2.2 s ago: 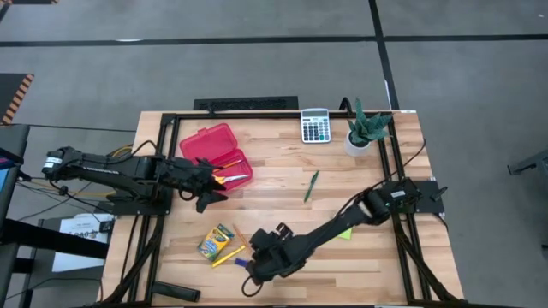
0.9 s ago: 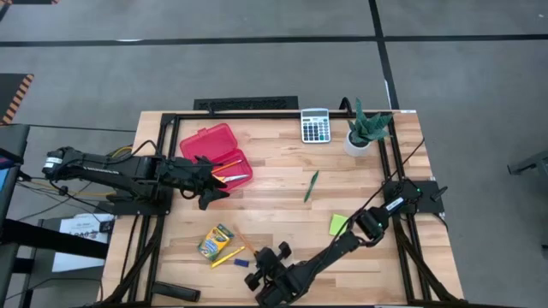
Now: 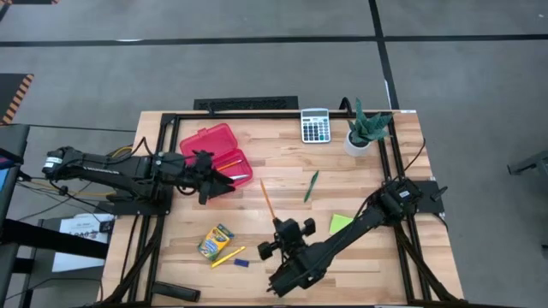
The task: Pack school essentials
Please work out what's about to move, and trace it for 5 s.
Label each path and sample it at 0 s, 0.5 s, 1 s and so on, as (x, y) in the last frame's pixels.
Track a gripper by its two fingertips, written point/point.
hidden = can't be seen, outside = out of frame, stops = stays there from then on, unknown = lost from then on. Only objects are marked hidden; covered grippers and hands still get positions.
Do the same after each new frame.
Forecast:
orange pencil: (268, 201) (252, 177) (250, 176) (249, 175) (233, 165) (226, 164) (222, 166) stops
robot's left gripper: (234, 182)/(235, 189) (250, 178)/(250, 184) (254, 177)/(254, 182) (254, 179)/(254, 179) (239, 169)/(239, 169) (218, 158)/(218, 159) (214, 163)/(215, 164) (214, 165)/(215, 167) (218, 170)/(220, 176) (205, 181)/(205, 187) (199, 189)/(198, 195)
robot's right gripper: (274, 218)/(274, 218) (259, 194)/(259, 194) (255, 189)/(256, 189) (254, 190)/(256, 188) (282, 204)/(288, 198) (312, 237)/(316, 229) (317, 246)/(322, 238) (318, 247)/(322, 239) (318, 247)/(322, 239) (279, 245)/(285, 233) (230, 258)/(228, 244)

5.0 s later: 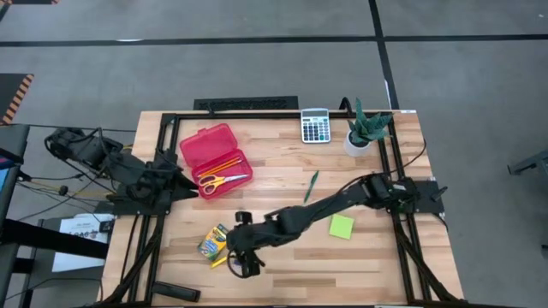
yellow pen: (228, 257) (228, 257) (228, 255) (236, 255) (241, 255) stops
robot's left gripper: (199, 189)/(198, 195) (203, 184)/(203, 191) (203, 181)/(204, 188) (203, 181)/(204, 187) (203, 174)/(205, 184) (214, 189)/(216, 202) (217, 186)/(219, 198) (218, 178)/(222, 189) stops
robot's right gripper: (230, 258)/(228, 244) (236, 257)/(233, 246) (240, 250)/(239, 246) (246, 250)/(246, 249) (250, 235)/(251, 234) (241, 266)/(244, 258) (274, 240)/(277, 229) (332, 194)/(336, 189) (295, 224)/(298, 214) (257, 256)/(261, 240) (249, 264)/(253, 249)

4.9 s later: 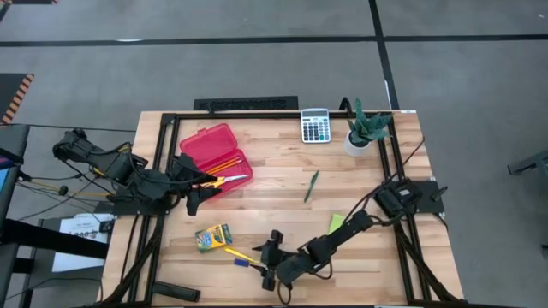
yellow pen: (241, 255) (242, 254) (242, 249) (247, 228) (256, 198) (261, 173) (253, 169) (253, 169) (250, 170) (236, 172) (222, 175)
robot's left gripper: (218, 179)/(221, 190) (217, 179)/(221, 190) (217, 179)/(221, 190) (218, 179)/(221, 189) (220, 178)/(223, 188) (235, 170)/(239, 180) (255, 167)/(259, 176) (258, 168)/(259, 170) (253, 163)/(254, 164) (226, 156)/(227, 157) (216, 162)/(216, 163)
robot's right gripper: (249, 264)/(252, 249) (255, 257)/(259, 246) (260, 251)/(261, 249) (261, 246)/(262, 245) (271, 216)/(272, 215) (268, 181)/(270, 180) (264, 179)/(266, 178) (264, 180)/(266, 178) (271, 184)/(275, 179) (303, 202)/(309, 193) (301, 217)/(307, 209)

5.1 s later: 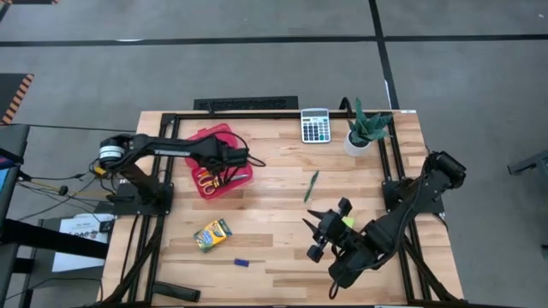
robot's left gripper: (214, 163)/(215, 165) (211, 168)/(212, 172) (214, 166)/(217, 173) (215, 171)/(218, 179) (214, 190)/(214, 191) (219, 180)/(219, 180) (219, 175)/(219, 175) (223, 173)/(224, 177) (220, 163)/(225, 171) stops
robot's right gripper: (302, 219)/(307, 211) (302, 221)/(307, 213) (306, 206)/(314, 200) (299, 200)/(309, 195) (301, 207)/(311, 202) (301, 212)/(311, 207) (302, 212)/(311, 208) (310, 199)/(323, 198) (302, 186)/(316, 186) (304, 193)/(314, 195) (303, 197)/(304, 197)

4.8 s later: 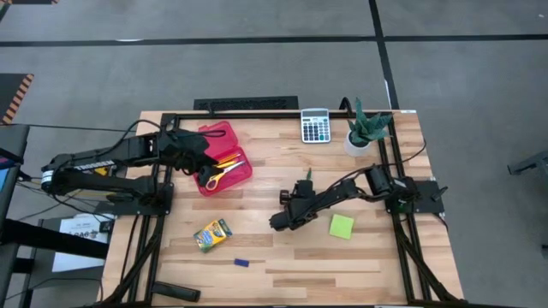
green pen: (307, 184) (299, 178) (289, 173) (269, 171) (261, 170) (260, 170) (257, 174) (255, 179) (234, 172) (217, 162) (214, 160)
robot's left gripper: (218, 164)/(223, 171) (223, 167)/(226, 174) (243, 174)/(240, 178) (255, 178)/(254, 182) (261, 175)/(260, 179) (261, 171)/(260, 174) (261, 171)/(260, 173) (260, 174)/(260, 174) (235, 167)/(236, 167) (216, 155)/(217, 157) (218, 142)/(219, 143)
robot's right gripper: (307, 194)/(308, 194) (297, 194)/(298, 194) (288, 184)/(289, 184) (267, 180)/(268, 180) (263, 183)/(263, 183) (262, 183)/(263, 182) (260, 184)/(261, 183) (260, 187)/(266, 184) (281, 207)/(289, 199) (283, 213)/(290, 206) (286, 215)/(292, 207)

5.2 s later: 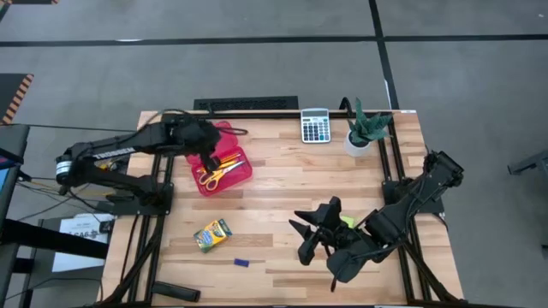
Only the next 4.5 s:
robot's left gripper: (214, 143)/(215, 145) (214, 156)/(214, 158) (215, 161)/(216, 164) (219, 163)/(222, 171) (204, 202)/(207, 213) (202, 225)/(202, 241) (202, 228)/(204, 249) (207, 226)/(213, 246) stops
robot's right gripper: (288, 219)/(294, 211) (289, 221)/(295, 214) (291, 224)/(296, 217) (290, 225)/(296, 217) (283, 236)/(290, 226) (265, 252)/(274, 239) (265, 255)/(274, 241) stops

